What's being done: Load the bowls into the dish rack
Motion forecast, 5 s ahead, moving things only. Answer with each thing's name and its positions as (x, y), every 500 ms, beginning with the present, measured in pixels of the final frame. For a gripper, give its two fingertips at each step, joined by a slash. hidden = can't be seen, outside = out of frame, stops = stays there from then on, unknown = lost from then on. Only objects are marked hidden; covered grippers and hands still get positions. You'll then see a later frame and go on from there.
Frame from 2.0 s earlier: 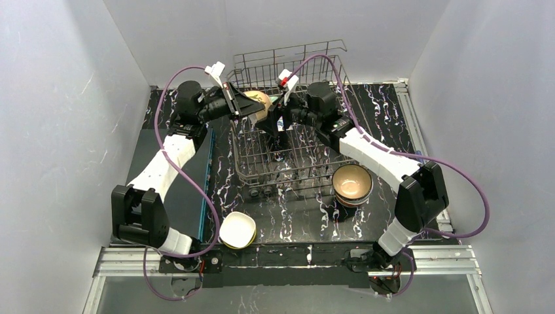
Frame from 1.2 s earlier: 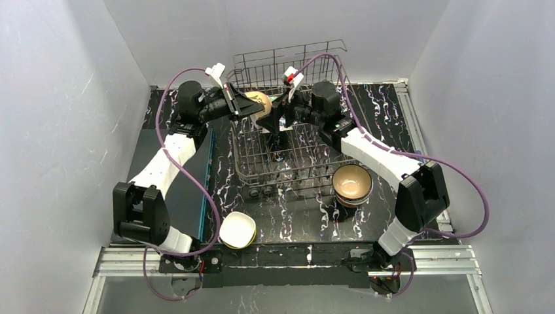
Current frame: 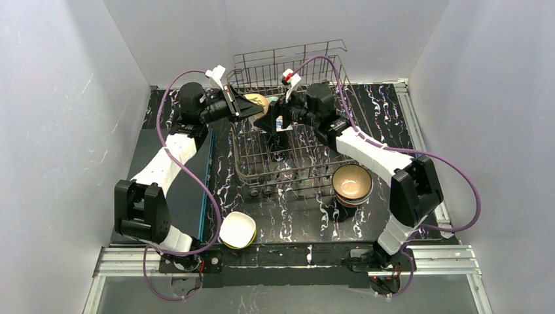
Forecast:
tan floral bowl: (256, 108) (254, 108) (254, 108) (255, 109) (254, 111) (255, 112) (269, 110) (289, 107) (288, 117) (287, 131) (284, 140)
robot's left gripper: (262, 108)/(263, 108) (261, 107)/(262, 106) (262, 107)/(262, 106) (263, 108)/(263, 108) (263, 108)/(263, 108) (263, 110)/(265, 108) (266, 115)/(270, 108) (266, 116)/(272, 110) (244, 115)/(260, 111) (234, 116)/(253, 113) (234, 116)/(254, 113)
robot's right gripper: (254, 122)/(268, 109) (254, 119)/(266, 110) (254, 120)/(266, 109) (253, 121)/(267, 109) (253, 120)/(264, 111) (253, 122)/(266, 111) (263, 124)/(277, 111) (288, 118)/(302, 106) (291, 129)/(298, 110) (296, 142)/(294, 120) (296, 150)/(288, 130)

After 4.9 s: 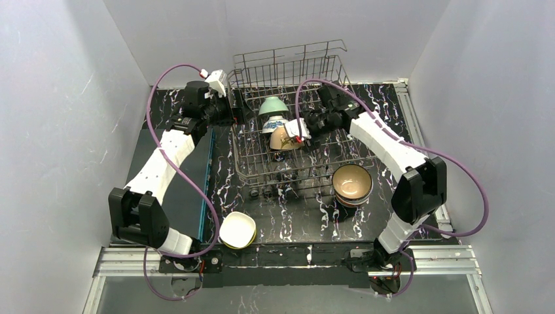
tan floral bowl: (284, 139) (281, 148) (280, 152) (278, 153) (277, 147) (276, 141) (275, 135) (276, 140) stops
robot's right gripper: (297, 148)/(289, 128) (296, 156)/(285, 138) (292, 161)/(280, 143) (291, 161)/(281, 143) (291, 160)/(283, 142) (290, 154)/(284, 134) (287, 144)/(282, 123) (287, 150)/(281, 130) (288, 153)/(282, 134) (288, 154)/(281, 130) (285, 151)/(281, 135)

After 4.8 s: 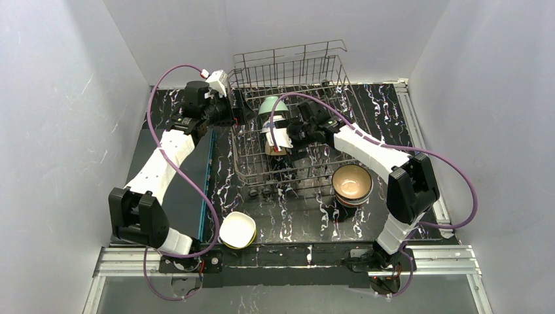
robot's left gripper: (236, 117)/(255, 113) (236, 117)/(255, 113) (236, 117)/(255, 113) (236, 117)/(255, 113) (237, 117)/(255, 113) (250, 117)/(266, 116) (292, 140)/(300, 155) (314, 165)/(311, 191) (334, 180)/(328, 199) (336, 184)/(332, 196) (343, 189)/(339, 197)
robot's right gripper: (287, 154)/(281, 132) (284, 149)/(280, 136) (281, 153)/(276, 139) (280, 160)/(273, 137) (276, 146)/(277, 120) (294, 106)/(315, 93) (332, 92)/(349, 95) (333, 95)/(349, 100) (333, 98)/(352, 100) (331, 99)/(350, 100) (329, 100)/(349, 102)

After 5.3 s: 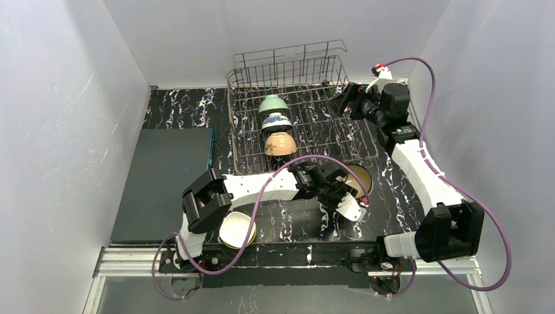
dark blue bowl with brown interior: (352, 182) (350, 181) (335, 160) (316, 142) (285, 134) (263, 128) (257, 125) (251, 122) (247, 121) stops
robot's left gripper: (343, 194)/(340, 202) (341, 198)/(341, 198) (341, 191)/(341, 192) (315, 159)/(315, 160) (279, 144)/(279, 145) (272, 144)/(272, 145) (267, 141)/(267, 142) (261, 137)/(262, 138) stops
robot's right gripper: (329, 101)/(348, 102) (328, 101)/(347, 102) (326, 98)/(345, 99) (326, 95)/(344, 96) (314, 95)/(328, 96) (275, 111)/(284, 112) (266, 114)/(271, 113) (260, 118)/(268, 116) (252, 128)/(261, 125) stops

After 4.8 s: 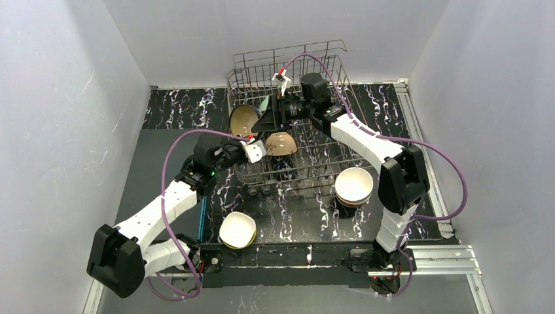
dark blue bowl with brown interior: (246, 121) (246, 121) (246, 121) (247, 124) (268, 127) (282, 125) (288, 133) (287, 143) (284, 148) (283, 155) (281, 157)
robot's left gripper: (259, 139)/(259, 140) (259, 139)/(259, 140) (260, 139)/(261, 140) (260, 136)/(263, 143) (261, 127)/(271, 147) (239, 103)/(261, 121) (224, 105)/(248, 111) (226, 106)/(249, 112) stops
robot's right gripper: (251, 129)/(259, 127) (251, 129)/(258, 127) (252, 128)/(258, 127) (253, 131)/(260, 129) (269, 131)/(281, 128) (283, 127)/(297, 118) (295, 150)/(305, 132) (297, 157)/(300, 134) (297, 161)/(293, 138) (298, 163)/(289, 142) (296, 166)/(286, 146)

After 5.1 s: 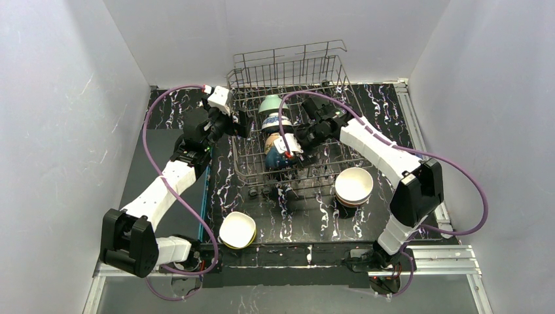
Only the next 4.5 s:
robot's left gripper: (230, 108)/(252, 115) (230, 108)/(253, 115) (230, 108)/(253, 115) (231, 108)/(253, 115) (231, 108)/(253, 115) (232, 109)/(254, 116) (232, 109)/(254, 116) (234, 110)/(255, 118) (241, 110)/(262, 121) (242, 116)/(263, 119)
robot's right gripper: (295, 166)/(284, 146) (294, 166)/(283, 146) (293, 165)/(284, 145) (294, 165)/(285, 143) (295, 161)/(286, 140) (298, 164)/(288, 144) (299, 164)/(288, 140) (299, 163)/(288, 138) (293, 169)/(282, 143) (283, 156)/(291, 129)

